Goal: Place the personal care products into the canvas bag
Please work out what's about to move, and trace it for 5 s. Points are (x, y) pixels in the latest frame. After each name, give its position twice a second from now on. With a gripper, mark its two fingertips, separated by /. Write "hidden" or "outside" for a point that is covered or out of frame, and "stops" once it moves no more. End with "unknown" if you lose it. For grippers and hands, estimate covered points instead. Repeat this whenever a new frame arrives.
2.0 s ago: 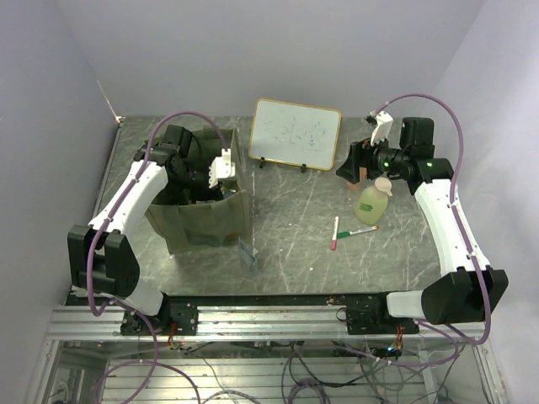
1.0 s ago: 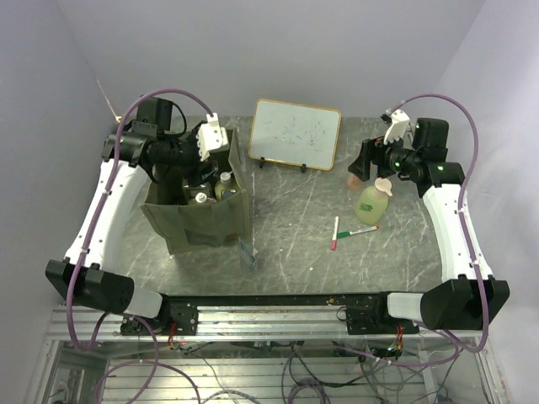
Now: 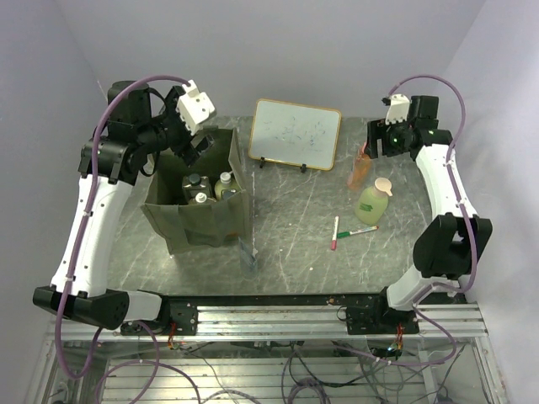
orange bottle with pink cap: (360, 168) (360, 168) (360, 168) (360, 168) (358, 168) (338, 177) (309, 202) (306, 205) stops
robot's left gripper: (196, 115)/(214, 145) (195, 115)/(213, 145) (195, 117)/(213, 147) (195, 119)/(213, 148) (195, 119)/(213, 148) (190, 115)/(211, 144) (189, 103)/(212, 131) (205, 105)/(225, 133) (244, 110)/(261, 139) (295, 148)/(298, 179) (315, 165)/(307, 193)
robot's right gripper: (365, 151)/(386, 147) (360, 153)/(375, 149) (360, 152)/(372, 149) (360, 151)/(372, 148) (362, 150)/(370, 148) (340, 159)/(347, 154) (305, 189)/(311, 183) (303, 192)/(310, 186) (320, 170)/(340, 159) (353, 155)/(376, 148) (362, 163)/(383, 159)

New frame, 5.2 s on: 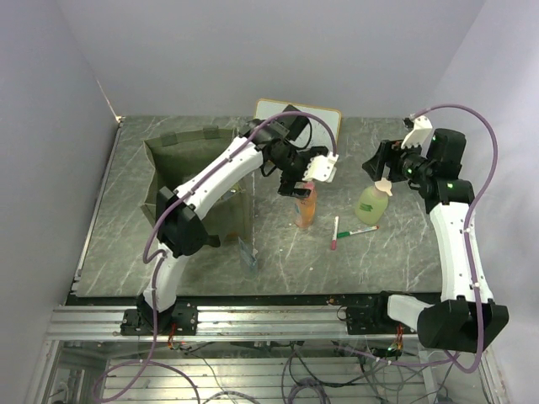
robot's left gripper: (317, 174)/(306, 200) (321, 191)/(307, 214) (314, 191)/(307, 209) (308, 193)/(307, 212) (305, 181)/(307, 208) (307, 177)/(304, 203) (309, 185)/(303, 208) (309, 187)/(303, 208) (308, 190)/(303, 206) (307, 192)/(303, 207) (306, 181)/(302, 198)

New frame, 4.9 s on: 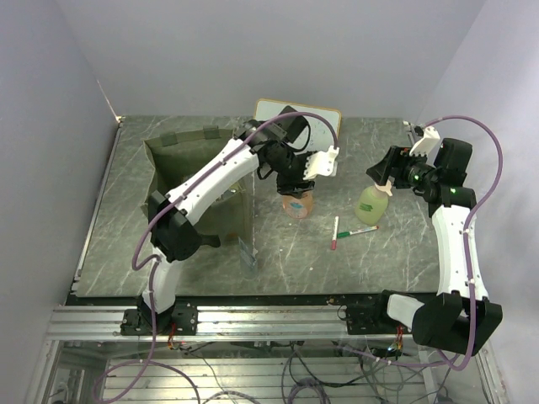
orange bottle with pink cap: (298, 200) (296, 206) (293, 214) (293, 214) (293, 215) (293, 215) (293, 214) (291, 213) (291, 195) (276, 160) (239, 132)
robot's left gripper: (306, 182)/(303, 199) (304, 188)/(302, 204) (300, 195)/(300, 211) (300, 195)/(299, 213) (300, 189)/(299, 213) (296, 193)/(295, 217) (300, 194)/(299, 212) (300, 196)/(299, 211) (300, 179)/(299, 196) (288, 148)/(289, 168) (239, 99)/(247, 122)
robot's right gripper: (368, 170)/(388, 171) (368, 170)/(388, 170) (368, 171)/(387, 171) (367, 173)/(387, 174) (367, 173)/(387, 173) (367, 174)/(386, 174) (367, 174)/(386, 174) (367, 174)/(386, 174) (368, 171)/(388, 170) (353, 163)/(373, 156) (343, 161)/(363, 153)

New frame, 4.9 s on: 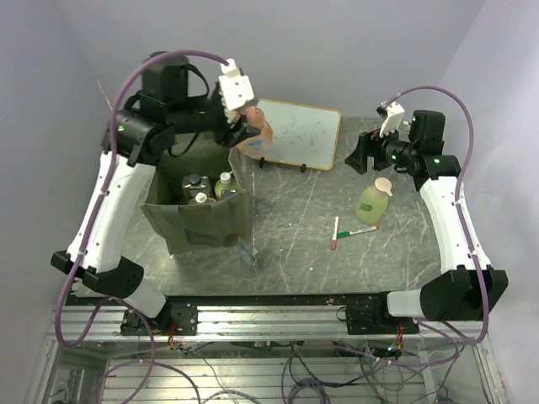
orange bottle with pink cap: (253, 133) (196, 130) (174, 152) (171, 161) (166, 167) (167, 170) (169, 173) (171, 178) (172, 182) (173, 186) (173, 188)
robot's left gripper: (254, 109)/(261, 131) (190, 101)/(206, 119) (164, 123)/(184, 131) (158, 132)/(178, 137) (150, 139)/(170, 145) (148, 143)/(168, 148) (157, 145)/(176, 151) (160, 147)/(179, 153) (162, 158)/(180, 164) (158, 164)/(176, 169) (159, 171)/(177, 175)
robot's right gripper: (346, 160)/(365, 152) (331, 157)/(349, 147) (284, 162)/(299, 146) (228, 171)/(243, 152) (226, 168)/(243, 153) (228, 177)/(242, 164) (229, 179)/(243, 166) (230, 181)/(243, 167) (232, 182)/(245, 169) stops

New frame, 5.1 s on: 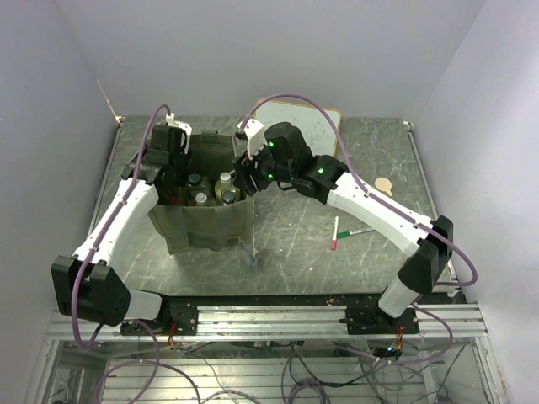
robot's left gripper: (161, 172)/(178, 176) (163, 179)/(179, 183) (164, 176)/(180, 181) (160, 160)/(184, 168) (160, 141)/(189, 155) (166, 127)/(194, 147) (169, 124)/(197, 142) (173, 121)/(200, 139) (174, 121)/(201, 139) (176, 122)/(202, 139) (191, 124)/(214, 143)
robot's right gripper: (235, 183)/(246, 171) (235, 186)/(246, 173) (237, 184)/(249, 169) (237, 181)/(250, 164) (239, 178)/(252, 160) (281, 146)/(301, 127) (357, 147)/(385, 136) (375, 182)/(402, 172) (369, 195)/(390, 186) (370, 194)/(384, 187) (373, 193)/(384, 187)

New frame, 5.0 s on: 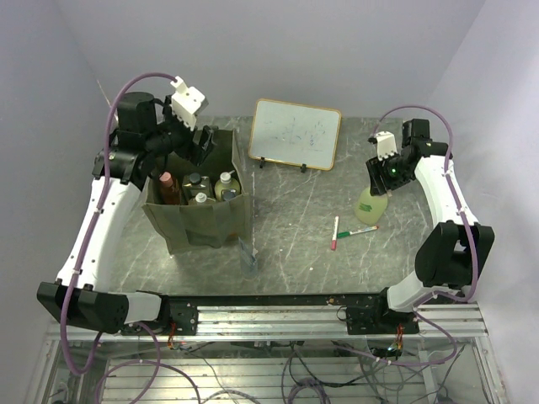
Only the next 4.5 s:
light green pump bottle: (372, 203) (371, 203) (371, 201) (371, 200) (370, 200) (369, 201) (365, 199) (352, 198) (326, 195) (310, 199)
robot's left gripper: (194, 126)/(217, 146) (219, 140)/(239, 149) (235, 157)/(245, 158) (253, 155)/(253, 155) (266, 155)/(266, 155) (270, 154)/(270, 154) (266, 150)/(273, 154) (246, 133)/(262, 148) (197, 116)/(220, 133) (154, 125)/(183, 139)
robot's right gripper: (373, 193)/(384, 187) (373, 191)/(385, 185) (373, 189)/(385, 184) (373, 189)/(385, 184) (371, 188)/(383, 183) (371, 189)/(382, 184) (368, 188)/(379, 183) (349, 184)/(359, 176) (322, 186)/(330, 176) (307, 190)/(314, 180)

